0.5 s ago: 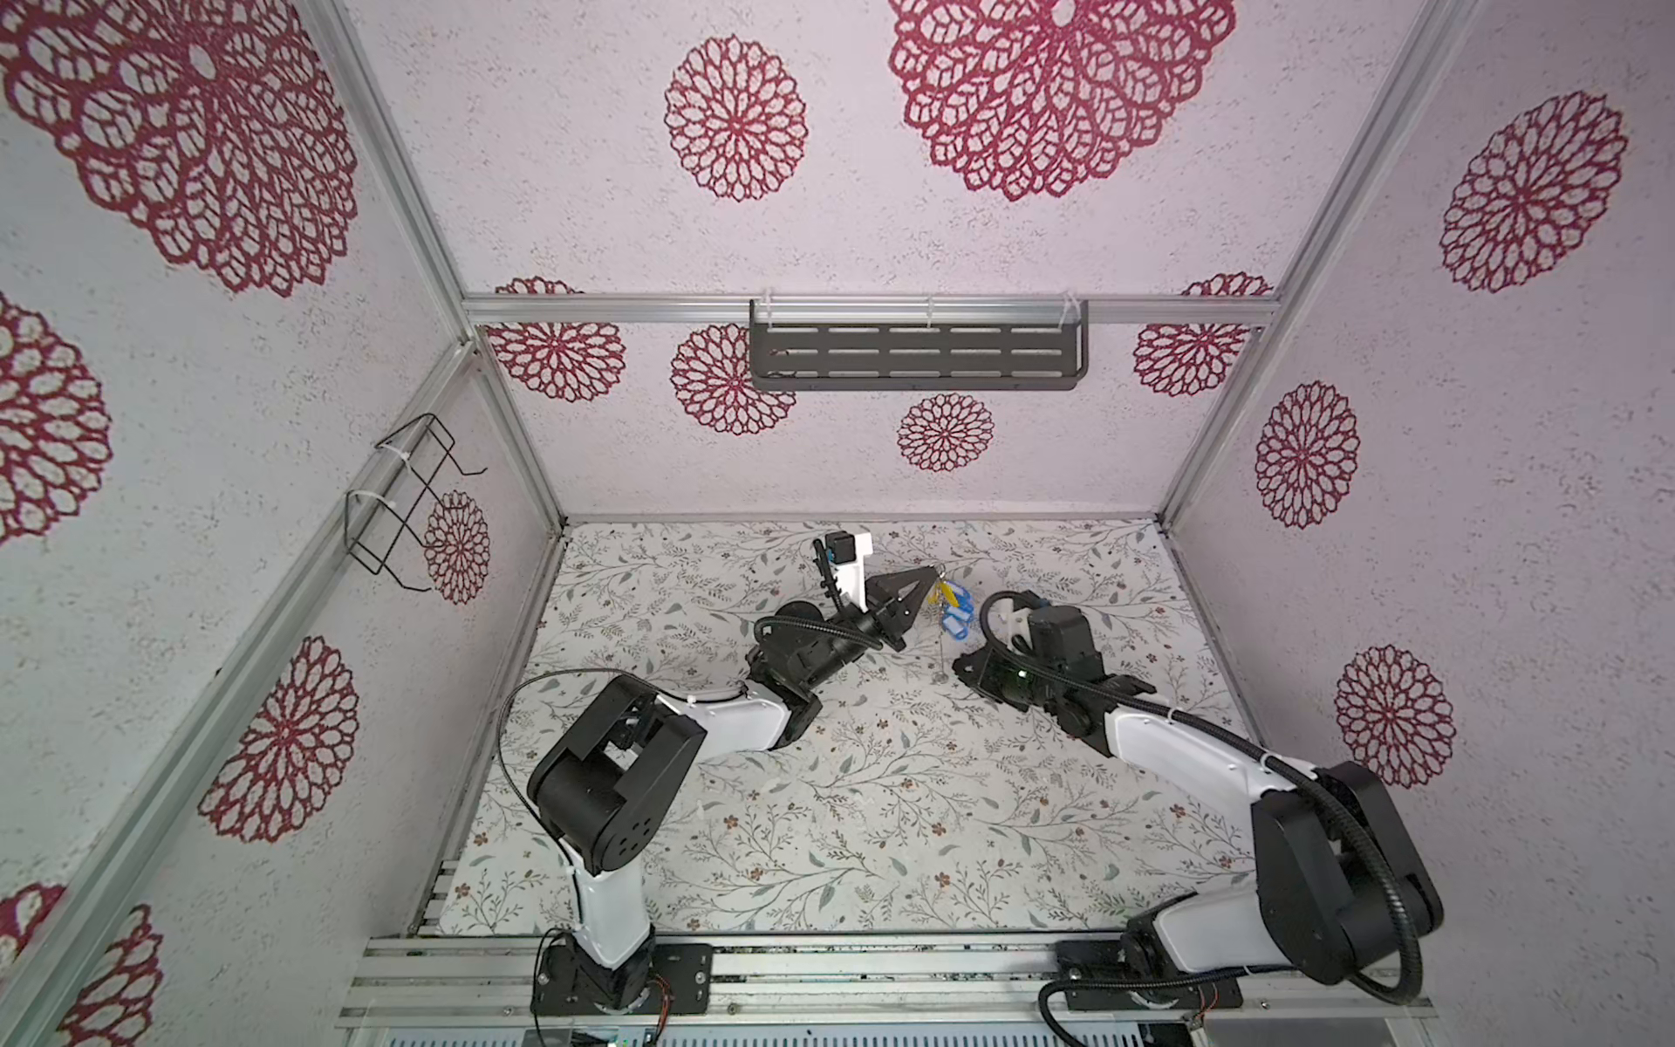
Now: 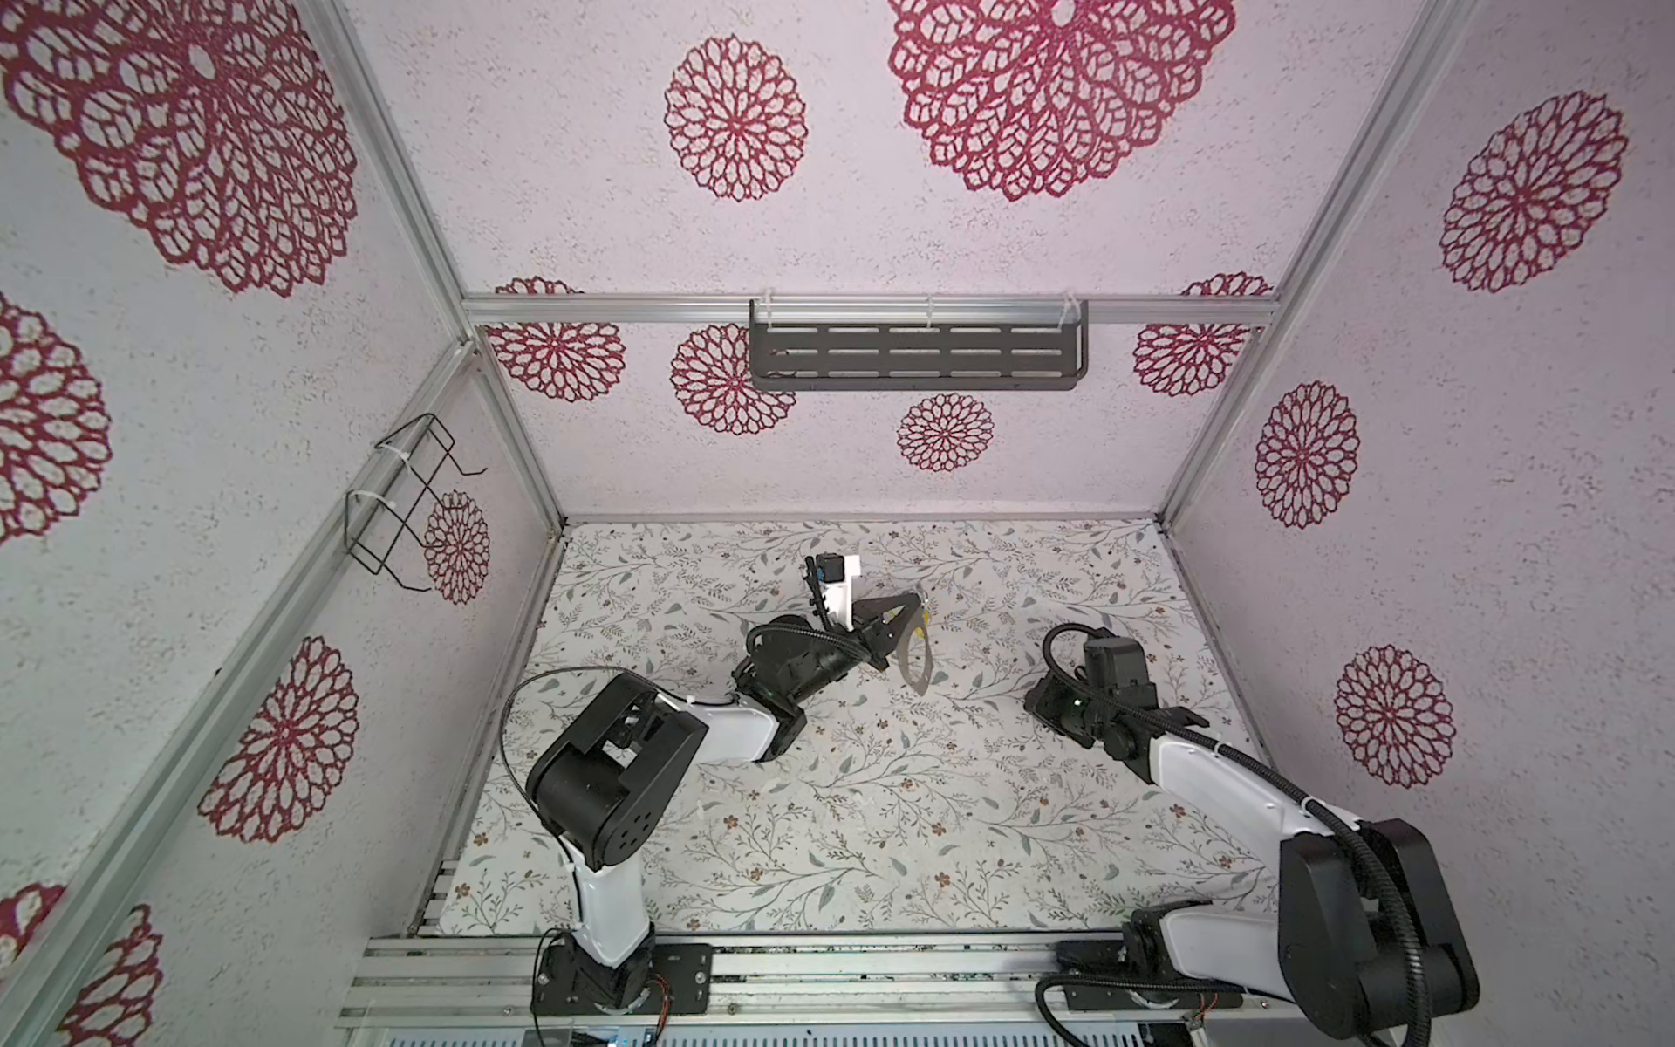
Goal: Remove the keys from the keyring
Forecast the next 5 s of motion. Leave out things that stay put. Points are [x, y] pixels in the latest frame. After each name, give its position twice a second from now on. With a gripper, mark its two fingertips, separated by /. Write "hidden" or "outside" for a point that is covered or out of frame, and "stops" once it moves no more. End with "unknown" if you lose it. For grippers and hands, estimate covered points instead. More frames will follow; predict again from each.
yellow-tagged key: [921, 628] [915, 644] [908, 660] [908, 658] [895, 651] [903, 636] [916, 610] [928, 612] [941, 619] [944, 621] [921, 625]
robot's right gripper: [1027, 697]/[1028, 698] [995, 655]/[1005, 663] [978, 595]/[983, 599] [943, 603]/[948, 606] [935, 601]/[938, 603] [932, 595]/[933, 597] [926, 589]/[927, 592] [966, 577]/[970, 580] [938, 588]/[940, 590] stops

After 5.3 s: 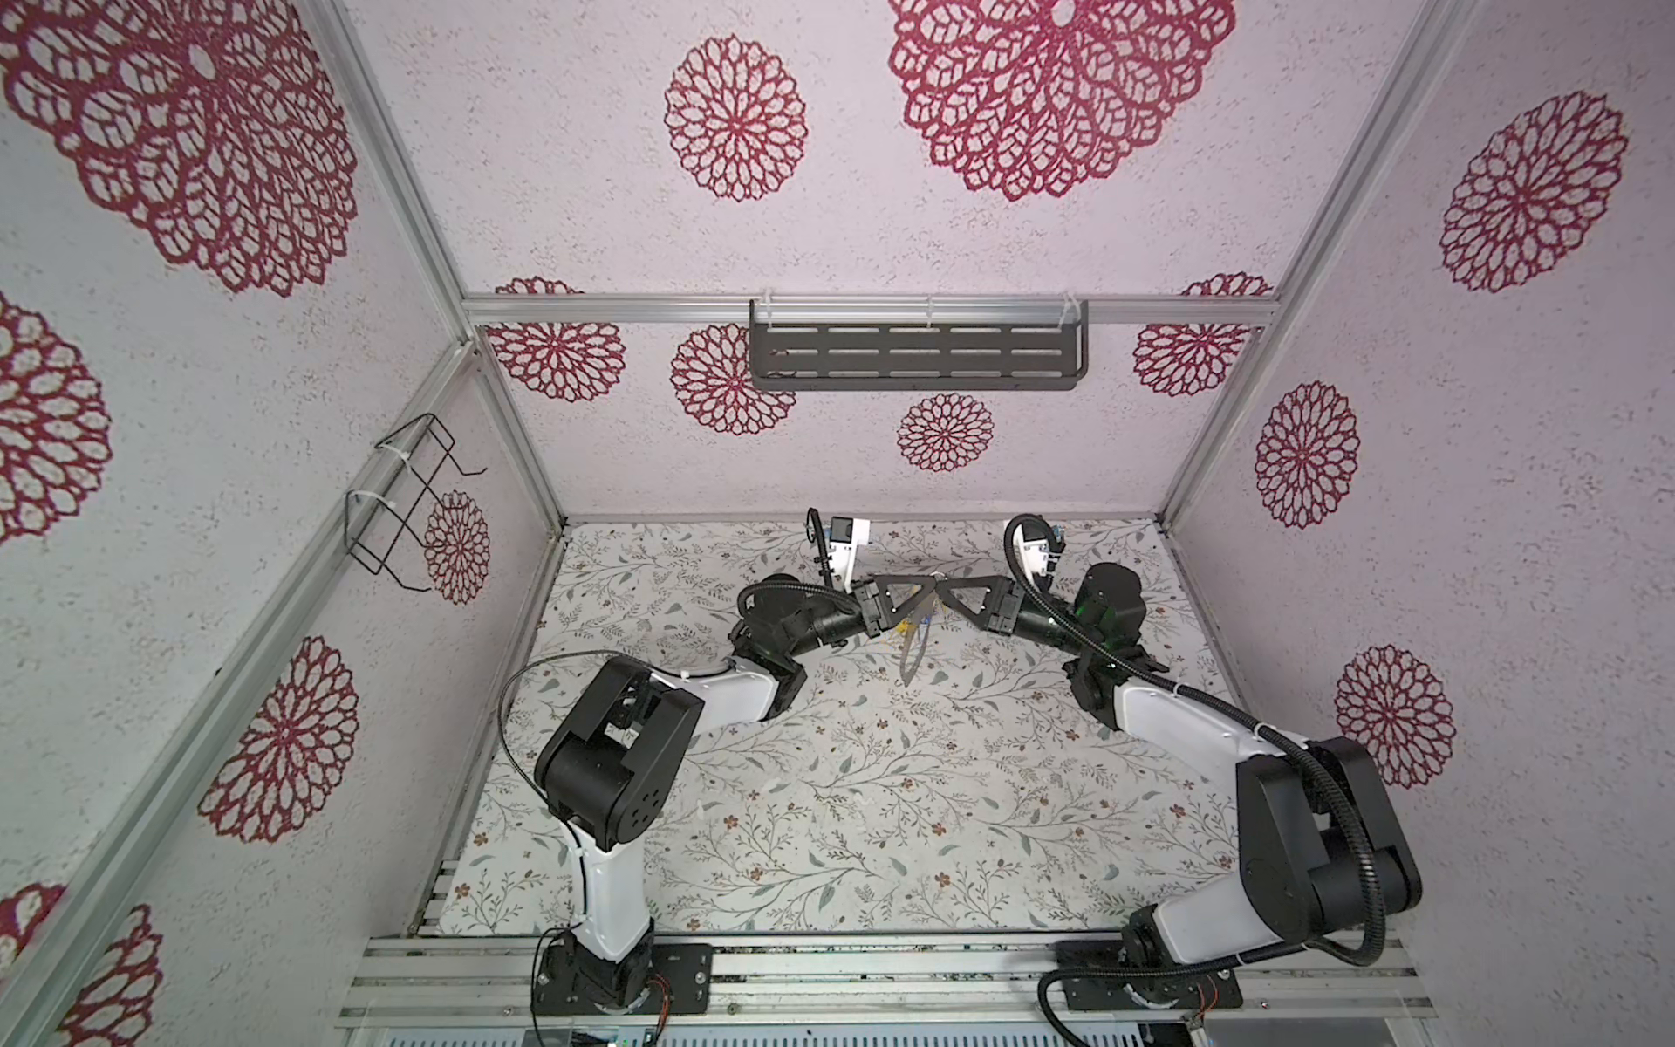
large grey keyring: [919, 636] [926, 623] [913, 662] [918, 667] [915, 662] [879, 664] [859, 662] [875, 629] [850, 612] [823, 618] [814, 620]
yellow-tagged key: [900, 628] [906, 647] [929, 691] [938, 690] [938, 690] [939, 689] [959, 692] [992, 694] stops
blue-tagged key: [921, 636] [921, 631] [937, 647] hidden hidden hidden hidden [831, 653] [830, 636] [843, 650] [848, 654]
robot's left gripper: [936, 585]/[936, 585] [933, 587]/[933, 587] [924, 612]/[925, 612] [922, 622]/[922, 623] [902, 625]/[903, 625] [841, 629]/[841, 629] [850, 631]/[850, 631] [859, 579]/[860, 579] [789, 622]/[789, 621] [723, 632]/[768, 605] [610, 632]/[677, 628]
robot's right gripper: [936, 586]/[936, 587] [934, 588]/[934, 588] [934, 609]/[935, 609] [937, 610]/[938, 610] [943, 593]/[955, 594] [903, 675]/[909, 678] [974, 684]/[980, 687] [1013, 643]/[1029, 650] [1033, 660]/[1055, 671] [1060, 626]/[1120, 645] [1081, 683]/[1150, 692]

